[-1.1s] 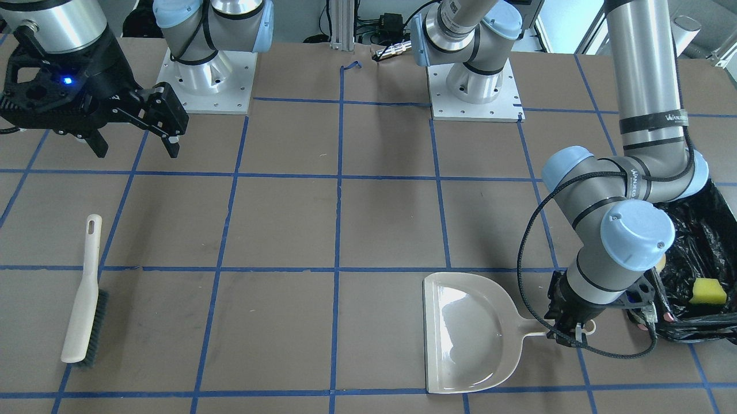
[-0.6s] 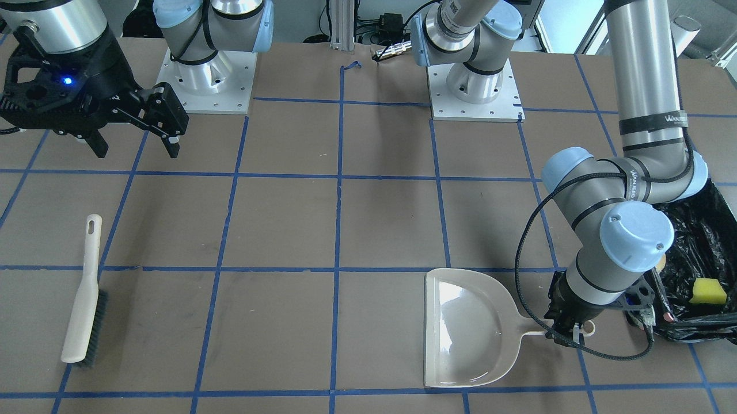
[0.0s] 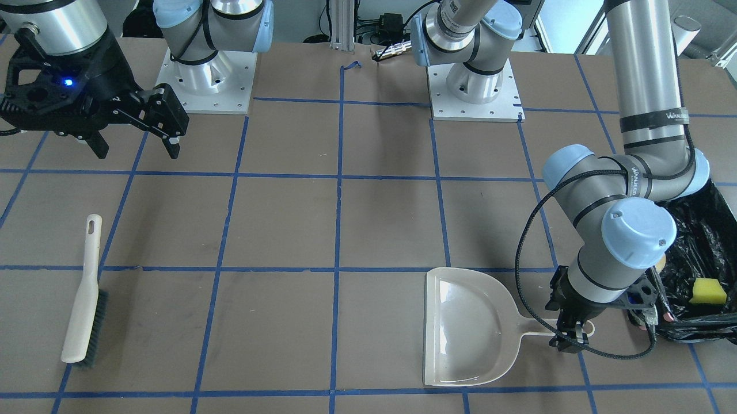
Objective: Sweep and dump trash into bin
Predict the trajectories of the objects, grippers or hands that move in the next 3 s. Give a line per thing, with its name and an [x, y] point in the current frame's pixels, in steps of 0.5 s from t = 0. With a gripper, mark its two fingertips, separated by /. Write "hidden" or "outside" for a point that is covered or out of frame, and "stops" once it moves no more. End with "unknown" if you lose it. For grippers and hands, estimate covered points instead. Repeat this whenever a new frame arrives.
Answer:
robot's left gripper: [551, 311]/[555, 342] [563, 302]/[564, 341] [576, 277]/[556, 311] [577, 245]/[536, 262] [576, 230]/[532, 242] [570, 196]/[520, 201] [539, 167]/[483, 167]

